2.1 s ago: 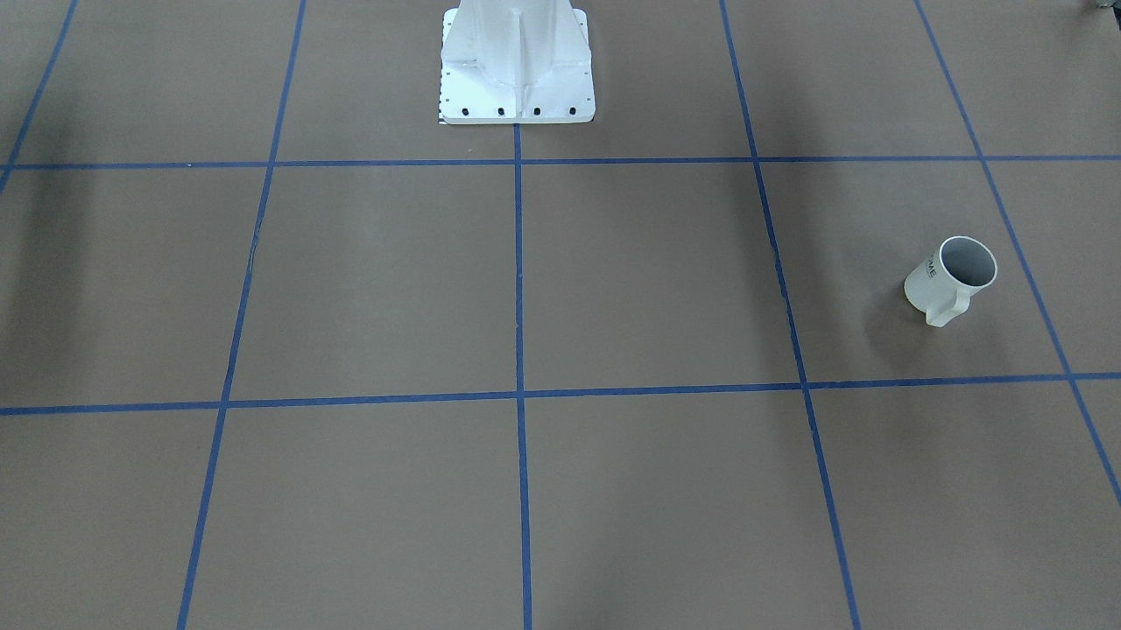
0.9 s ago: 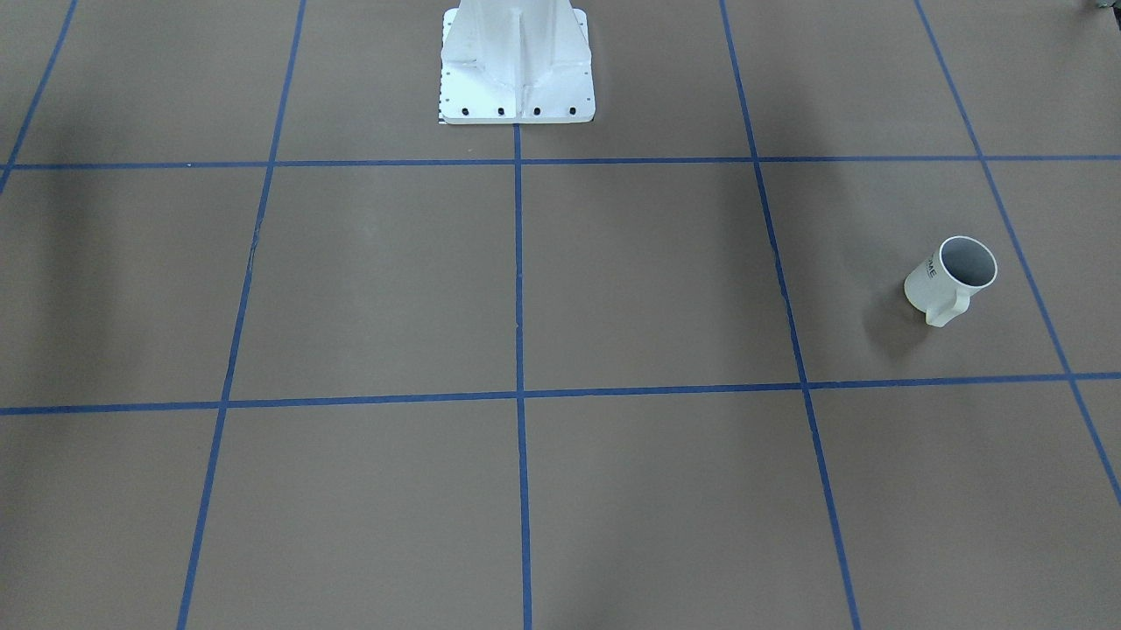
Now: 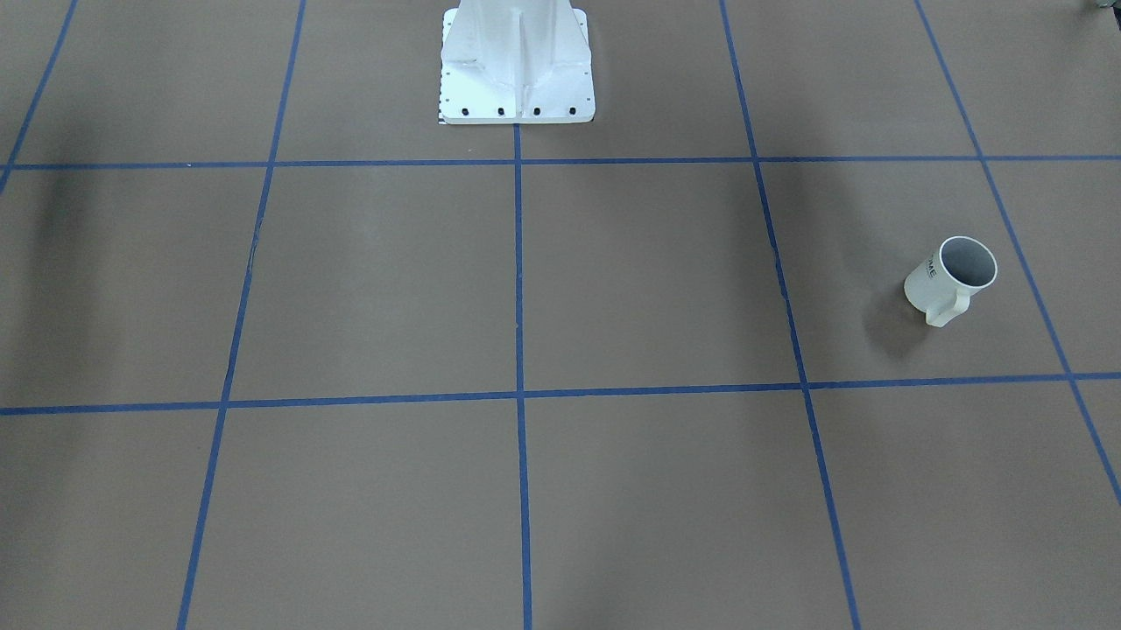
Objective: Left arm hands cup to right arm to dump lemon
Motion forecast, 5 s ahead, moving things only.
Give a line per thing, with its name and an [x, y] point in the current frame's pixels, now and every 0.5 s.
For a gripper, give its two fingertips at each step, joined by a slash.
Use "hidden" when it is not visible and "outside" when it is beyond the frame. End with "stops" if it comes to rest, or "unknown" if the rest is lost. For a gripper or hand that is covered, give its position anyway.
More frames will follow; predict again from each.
white HOME mug: [949, 282] [949, 282] [949, 282] [949, 281] [946, 278] [940, 282] [934, 286] [919, 291] [854, 309] [777, 323] [686, 332]
robot's left gripper: outside/[1105, 229] [1080, 255]/[1019, 245] [1038, 262]/[979, 257] [1015, 267]/[967, 262] [989, 269]/[980, 268] [981, 262]/[979, 261] [987, 258]/[985, 258] [967, 275]/[965, 275] [917, 288]/[915, 288] [815, 299]/[814, 299] [705, 307]/[704, 308]
robot's right gripper: outside outside outside outside outside outside [55, 270]/outside [172, 295]/[86, 348] [332, 299]/[253, 351] [464, 279]/[394, 322] [518, 289]/[450, 328]

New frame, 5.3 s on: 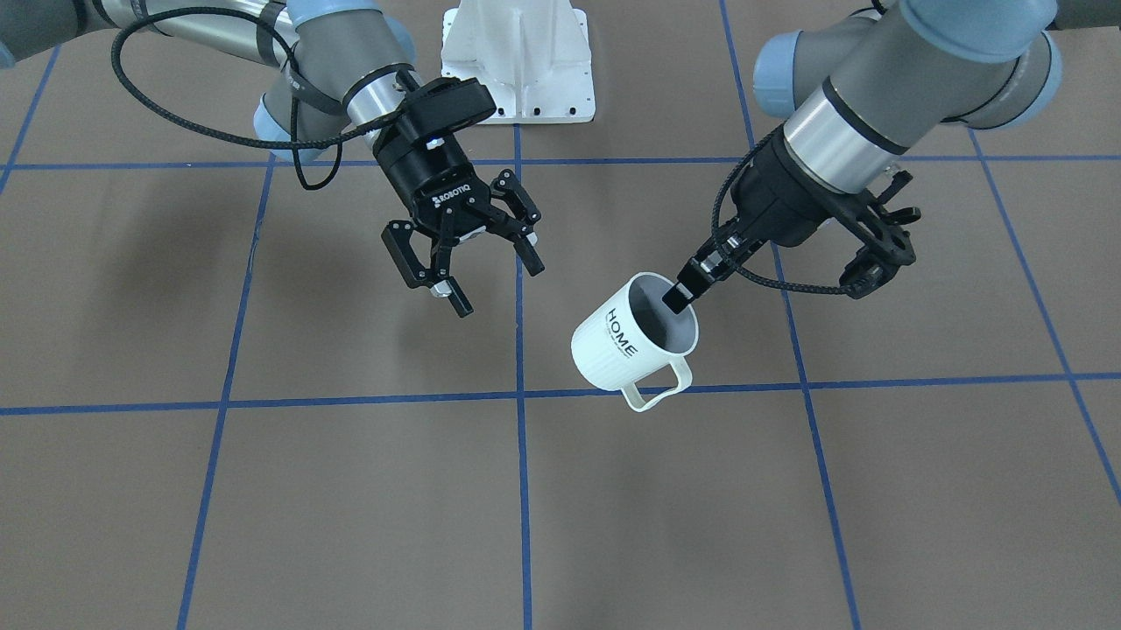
white HOME mug: [634, 338] [610, 329] [587, 320] [568, 311] [550, 302] [539, 295] [531, 288] [528, 280] [524, 272] [520, 265] [510, 265]
robot's left gripper: [673, 304]/[672, 305] [638, 291]/[636, 292] [625, 285]/[624, 286] [596, 274]/[594, 276] [587, 267]/[585, 268] [575, 258]/[573, 259] [571, 254]/[569, 255] [572, 250]/[570, 251] [565, 239]/[563, 240] [557, 230]/[556, 231] [555, 224]/[552, 225]
robot's right gripper: [537, 280]/[468, 318] [551, 269]/[481, 306] [550, 269]/[484, 303] [550, 268]/[490, 300] stops

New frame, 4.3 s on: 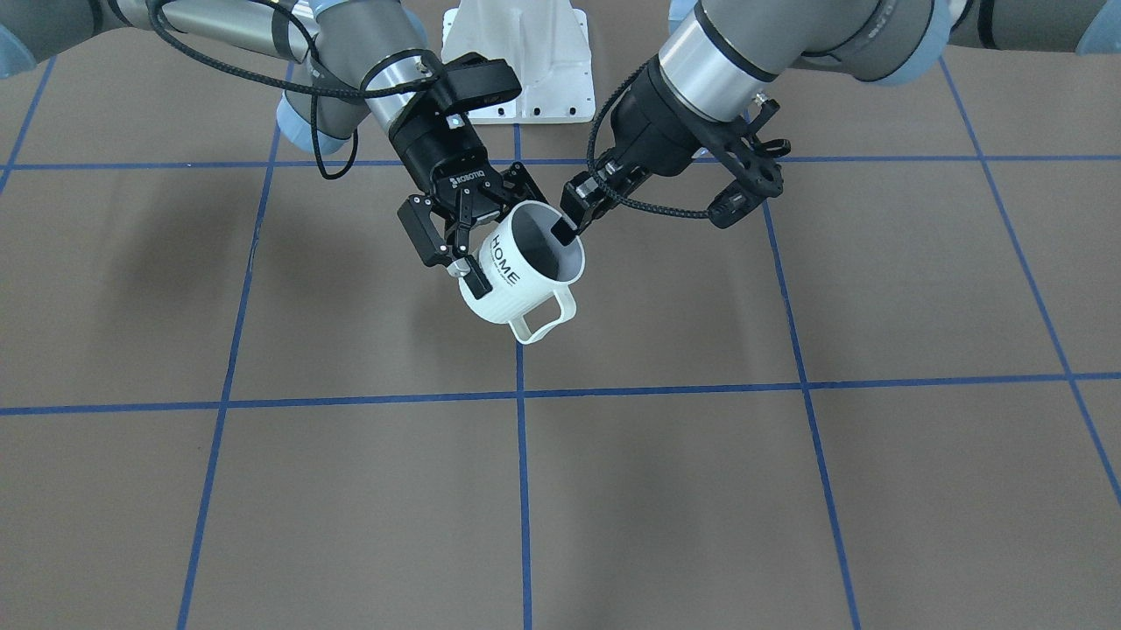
white HOME mug: [522, 268] [517, 262] [496, 272] [472, 286] [448, 299] [333, 310] [217, 320] hidden hidden hidden hidden
yellow-green lemon slice: hidden hidden hidden hidden [447, 306] [341, 312] [235, 319] hidden hidden hidden hidden
robot's left gripper: [560, 233]/[558, 233] [556, 228]/[554, 229] [567, 211]/[541, 221] [642, 207]/[590, 226] [760, 236]/[710, 248] [902, 272]/[843, 270] [997, 283]/[929, 274] [1022, 283]/[952, 273] stops
robot's right gripper: [549, 268]/[487, 298] [550, 268]/[492, 296] [550, 268]/[493, 296] [546, 266]/[486, 296] [491, 303]/[419, 335] [394, 354]/[311, 382] [276, 327]/[191, 353] [111, 243]/[34, 267] outside outside outside

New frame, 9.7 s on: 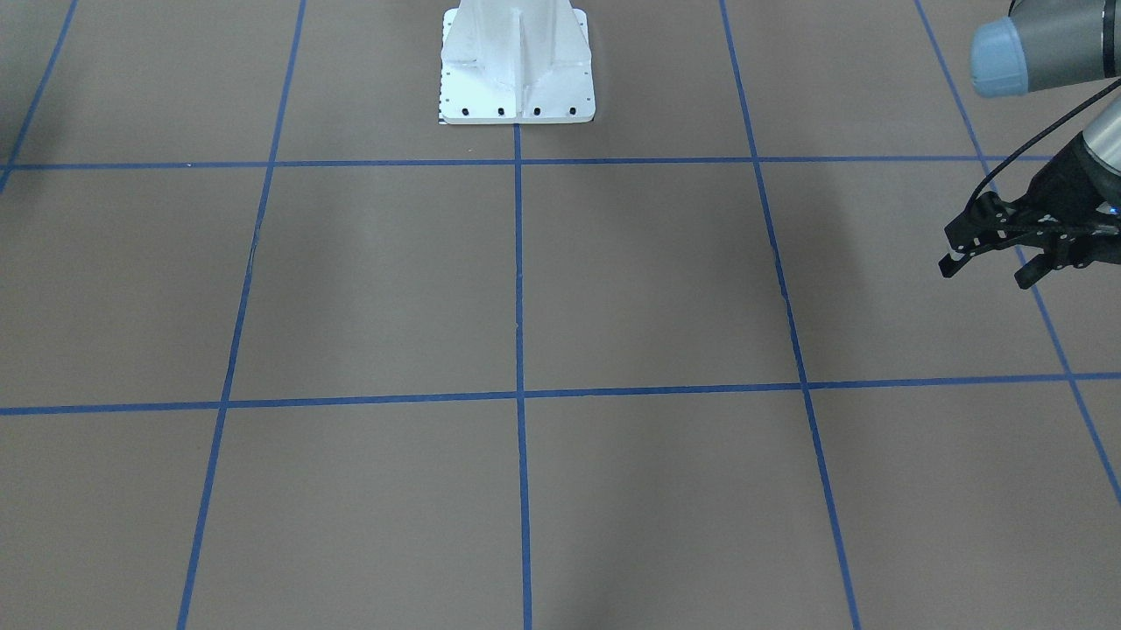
white HOME mug: hidden hidden hidden hidden hidden hidden [142, 436] [235, 400] [365, 350] [449, 315] [472, 297]
robot's left gripper: [1016, 284]/[945, 272] [1017, 282]/[947, 272] [1018, 283]/[948, 272] [1015, 282]/[944, 270] [1000, 277]/[927, 259] [969, 281]/[895, 259] [852, 271]/[782, 256] [779, 285]/[706, 271] [733, 280]/[659, 270] [678, 261]/[605, 258] [630, 249]/[556, 255]
robot's right gripper: outside outside outside outside outside [25, 371]/outside [178, 436]/[73, 482] [355, 391]/[270, 426] [451, 351]/[377, 380] [489, 323]/[418, 347] [509, 309]/[440, 331]

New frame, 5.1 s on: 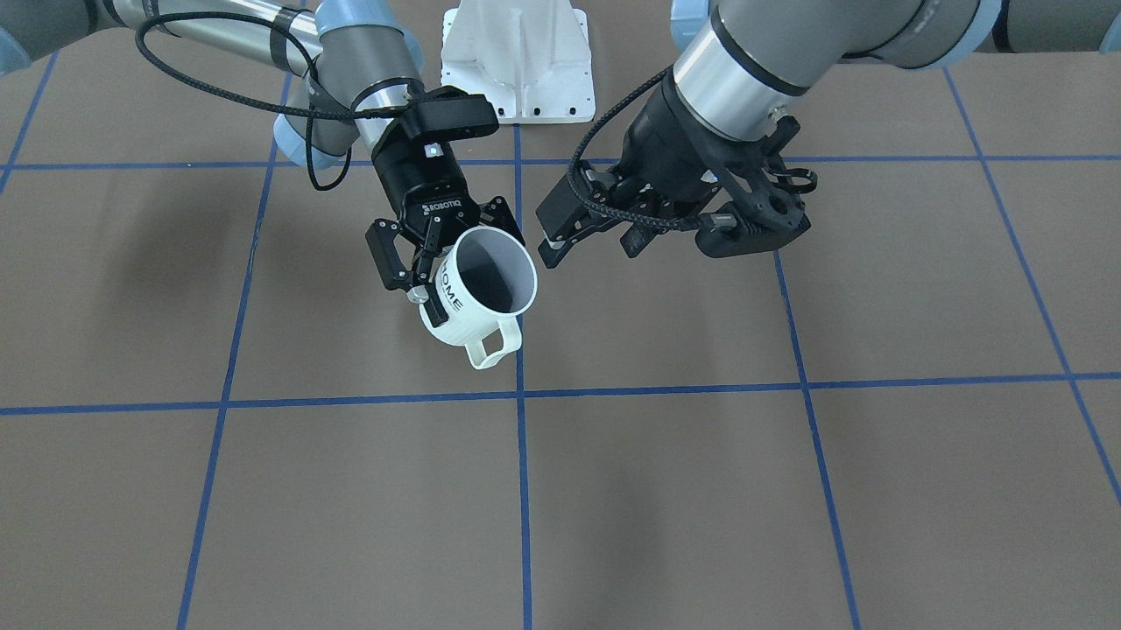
white HOME mug: [478, 292] [484, 285] [490, 278] [496, 271] [496, 268] [496, 265] [496, 263] [497, 263] [497, 270] [499, 276] [506, 283]
robot's left gripper: [623, 250]/[549, 258] [586, 249]/[529, 253] [560, 241]/[515, 242] [551, 240]/[516, 241] [548, 240]/[518, 241] [547, 242]/[522, 242] [549, 245]/[526, 246] [545, 247]/[533, 247] [543, 249]/[539, 249] [548, 259]/[544, 259] [561, 273]/[558, 273]
robot's right gripper: [513, 307]/[443, 328] [522, 301]/[452, 323] [526, 295]/[455, 317] [532, 284]/[461, 304] [536, 276]/[465, 296] [534, 276]/[464, 296] [533, 277]/[462, 296] [534, 276]/[463, 296] [533, 264]/[452, 285] [516, 243]/[432, 263] [507, 214]/[425, 232]

